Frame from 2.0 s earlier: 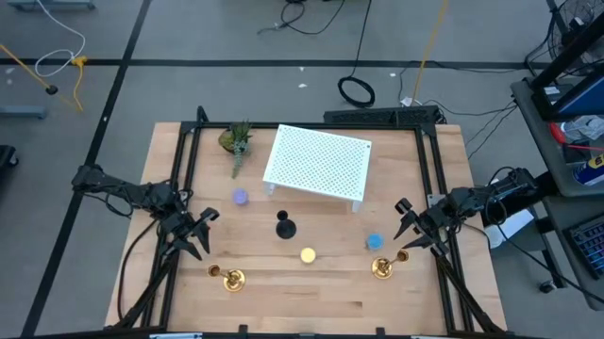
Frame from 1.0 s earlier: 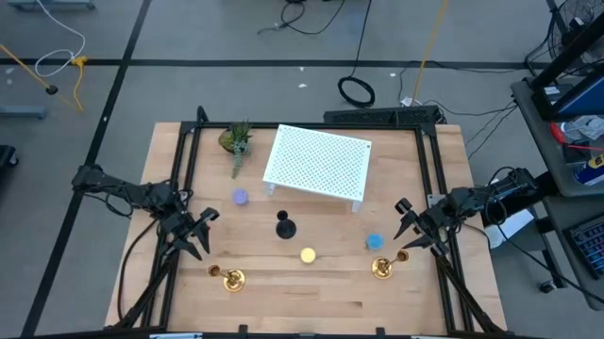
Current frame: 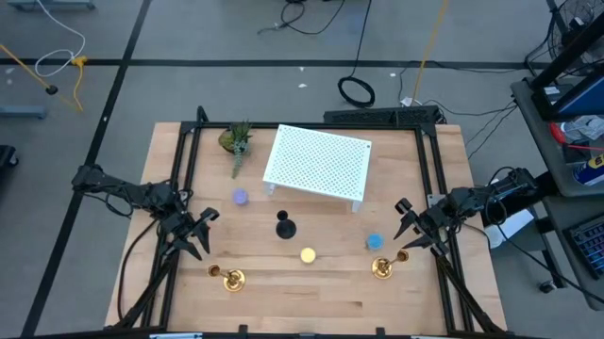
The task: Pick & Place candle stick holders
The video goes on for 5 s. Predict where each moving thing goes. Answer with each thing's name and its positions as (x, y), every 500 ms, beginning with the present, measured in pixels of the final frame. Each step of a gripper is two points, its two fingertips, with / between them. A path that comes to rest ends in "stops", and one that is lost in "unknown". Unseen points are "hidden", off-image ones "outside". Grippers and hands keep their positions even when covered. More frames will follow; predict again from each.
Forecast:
robot's left gripper: (208, 255)/(201, 261) (208, 255)/(201, 261) (207, 254)/(201, 260) (211, 251)/(203, 258) (234, 210)/(232, 219) (235, 199)/(234, 208) (241, 197)/(241, 206) (269, 199)/(269, 213) (281, 210)/(282, 224) (295, 218)/(294, 228) (299, 220)/(299, 221)
robot's right gripper: (401, 248)/(394, 239) (400, 248)/(394, 239) (402, 246)/(395, 240) (401, 246)/(394, 241) (397, 236)/(392, 228) (386, 202)/(387, 193) (383, 196)/(384, 187) (375, 192)/(376, 183) stops

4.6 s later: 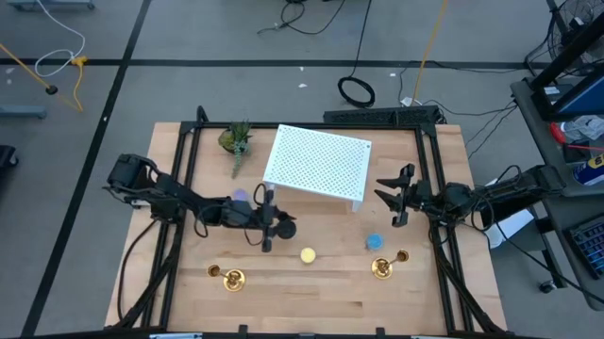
black candlestick holder: (285, 225) (293, 226) (301, 181) (292, 133) stops
robot's left gripper: (295, 220)/(295, 227) (303, 220)/(303, 221) (313, 166)/(314, 167) (300, 117)/(301, 117) (299, 115)/(300, 115) (296, 112)/(302, 118) (294, 114)/(302, 123) (282, 134)/(288, 146) (248, 177)/(248, 191) (229, 229)/(227, 241) (223, 263)/(221, 269)
robot's right gripper: (375, 192)/(376, 183) (375, 192)/(376, 183) (374, 192)/(376, 183) (374, 192)/(376, 183) (374, 192)/(375, 184) (374, 193)/(375, 184) (374, 193)/(375, 184) (373, 193)/(375, 185) (371, 221)/(369, 213) (373, 227)/(370, 219) (373, 226)/(371, 218)

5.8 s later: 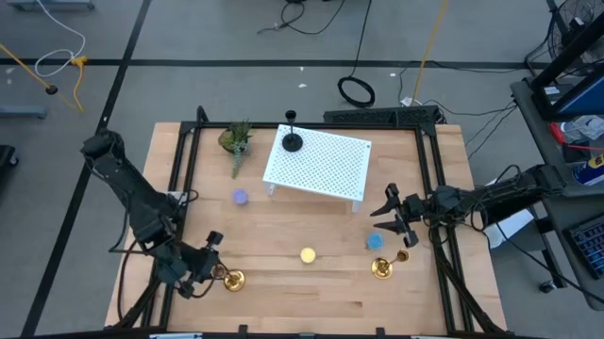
gold candlestick holder: (228, 277) (237, 270) (251, 258) (281, 198) (309, 159) (323, 139) (323, 132) stops
robot's left gripper: (228, 272)/(224, 280) (229, 276)/(226, 281) (253, 260)/(252, 261) (278, 188)/(279, 189) (313, 147)/(314, 148) (324, 128)/(325, 129) (321, 125)/(322, 126) (318, 123)/(324, 128) (320, 127)/(325, 134) (319, 148)/(324, 156) (317, 163)/(321, 172)
robot's right gripper: (375, 225)/(371, 216) (375, 225)/(372, 216) (375, 224)/(373, 215) (378, 222)/(375, 212) (374, 211)/(373, 201) (373, 212)/(372, 203) (373, 212)/(371, 203) (371, 213)/(371, 204) (373, 214)/(372, 205) (382, 229)/(379, 220) (403, 253)/(395, 246)

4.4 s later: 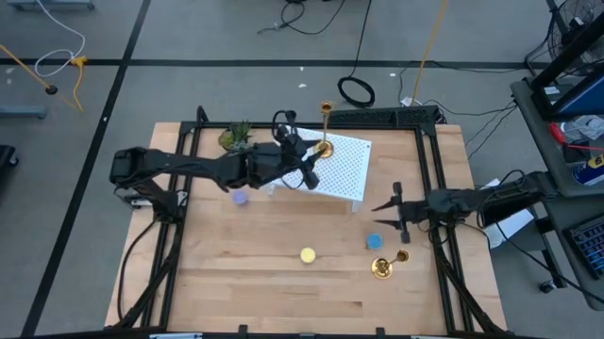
gold candlestick holder: (389, 265) (389, 265) (389, 265) (389, 265) (389, 264) (384, 258) (368, 232) (362, 189) (357, 145) (355, 137) (355, 137)
robot's left gripper: (320, 141)/(325, 149) (318, 160)/(321, 169) (318, 170)/(321, 180) (318, 174)/(322, 184) (318, 174)/(322, 184) (312, 174)/(316, 184) (290, 165)/(293, 176) (289, 168)/(293, 178) (289, 168)/(293, 179) (283, 170)/(286, 180) (250, 179)/(255, 187)
robot's right gripper: (375, 220)/(374, 211) (400, 250)/(393, 243) (403, 256)/(395, 249) (403, 264)/(395, 257) (395, 266)/(387, 259) (384, 256)/(382, 255) (368, 223)/(368, 222) (361, 140)/(361, 139) (353, 125)/(354, 124) (352, 128)/(355, 123) (350, 138)/(357, 127)

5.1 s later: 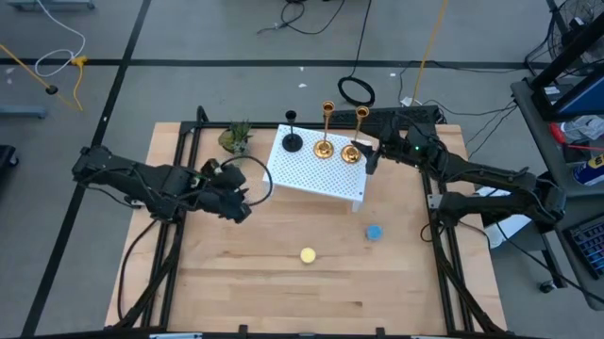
robot's left gripper: (244, 181)/(249, 188) (239, 192)/(245, 196) (244, 192)/(250, 195) (243, 195)/(250, 198) (247, 197)/(248, 197) (254, 210)/(254, 210) (272, 197)/(273, 198) (283, 165)/(284, 165) (286, 170)/(287, 171) (287, 164)/(290, 167) (291, 174)/(295, 181)
robot's right gripper: (352, 139)/(359, 128) (360, 151)/(365, 139) (358, 158)/(362, 146) stops

